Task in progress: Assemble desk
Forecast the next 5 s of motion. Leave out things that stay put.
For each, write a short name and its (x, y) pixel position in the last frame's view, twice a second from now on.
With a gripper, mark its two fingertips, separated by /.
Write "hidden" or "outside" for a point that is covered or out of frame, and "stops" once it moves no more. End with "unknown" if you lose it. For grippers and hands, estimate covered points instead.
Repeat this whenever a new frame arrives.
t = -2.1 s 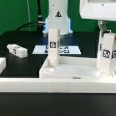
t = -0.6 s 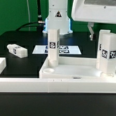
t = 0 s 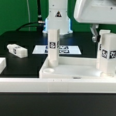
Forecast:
white desk leg: (109, 54) (107, 54) (106, 54) (105, 54) (105, 55) (106, 55) (108, 55) stops
white desk top: (77, 69) (75, 69) (73, 68) (73, 69) (73, 69) (74, 70) stops
white desk leg: (54, 47) (52, 47) (51, 46) (51, 46) (49, 47) (49, 48) stops
white desk leg: (103, 49) (101, 49) (100, 49) (99, 49) (99, 49) stops
gripper: (99, 41)/outside (105, 42)/(115, 42) (104, 42)/(115, 42) (101, 42)/(112, 43) (102, 42)/(113, 44) (104, 42)/(112, 44) (109, 43)/(113, 45) (108, 43)/(115, 47) (104, 43)/outside (100, 44)/outside (96, 44)/outside

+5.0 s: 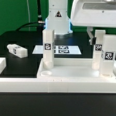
white desk leg: (108, 55) (108, 55) (106, 55) (107, 55) (108, 56) (109, 56) stops
white desk top: (74, 71) (74, 70) (72, 70) (74, 70) (75, 71) (77, 71) stops
white desk leg: (48, 49) (48, 49) (47, 48) (48, 48) (50, 49) (51, 49) stops
white desk leg: (98, 49) (98, 49) (97, 49) (98, 49) (99, 49) (101, 49) stops
gripper: (96, 44)/outside (98, 44)/outside (102, 45)/(114, 45) (102, 45)/(113, 46) (104, 45)/(113, 47) (108, 45)/(113, 47) (110, 45)/(112, 47) (106, 44)/(115, 49) (104, 44)/outside (101, 45)/outside (99, 46)/outside

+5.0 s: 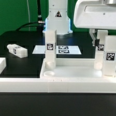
white desk leg: (110, 56) (110, 56) (110, 56) (109, 56) (110, 56) (109, 57) (109, 57) (109, 57) (109, 57) (108, 57) (107, 57)
white desk leg: (51, 49) (50, 49) (50, 49) (52, 48) (54, 47) (54, 47) stops
white desk leg: (101, 49) (100, 49) (100, 49) (102, 49) (104, 49) stops
gripper: (99, 46)/outside (102, 46)/outside (106, 46)/outside (106, 46)/outside (107, 46)/(114, 48) (108, 46)/(112, 48) (106, 46)/(112, 49) (101, 45)/outside (98, 46)/outside (96, 47)/outside (103, 48)/(114, 49)

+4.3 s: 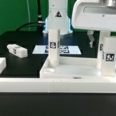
white desk leg: (109, 57) (108, 57) (106, 57) (105, 57) (105, 57) stops
white desk top: (78, 69) (77, 69) (76, 69) stops
gripper: (97, 47)/outside (101, 47)/outside (103, 47)/(114, 49) (101, 48)/(111, 50) (103, 48)/(109, 50) (105, 48)/(108, 50) (103, 47)/(109, 53) (100, 47)/outside (96, 46)/outside (98, 45)/outside (98, 47)/outside

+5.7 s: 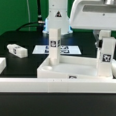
white desk leg: (106, 57) (106, 58) (108, 58) (109, 58) (109, 58) (109, 58) (109, 58) (109, 58) (110, 58) (109, 58) (104, 57)
white desk leg: (55, 46) (54, 46) (54, 47) (54, 47) (54, 47) (54, 47) (54, 47) (54, 47) (54, 47) (54, 46) (57, 42)
gripper: (102, 47)/(114, 48) (102, 47)/(113, 48) (105, 46)/(113, 49) (108, 46)/(113, 49) (101, 45)/outside (97, 46)/outside (97, 47)/outside (100, 47)/outside (106, 48)/outside (106, 47)/outside (102, 47)/(113, 49)

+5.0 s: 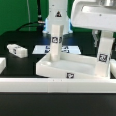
white desk leg: (104, 57) (104, 56) (110, 53) stops
white desk top: (75, 66) (75, 68) (77, 68) stops
white desk leg: (57, 42) (53, 46) (48, 49) stops
white desk leg: (105, 49) (102, 49) (95, 46) stops
gripper: (102, 47)/(113, 49) (94, 46)/(112, 50) (92, 33)/(115, 36) (78, 25)/(100, 28) (69, 27)/(91, 28) (47, 29)/(68, 30) (42, 30)/(62, 30) (34, 28)/(54, 27) (32, 29)/(47, 29) (26, 31)/(39, 30) (13, 37)/(26, 36)

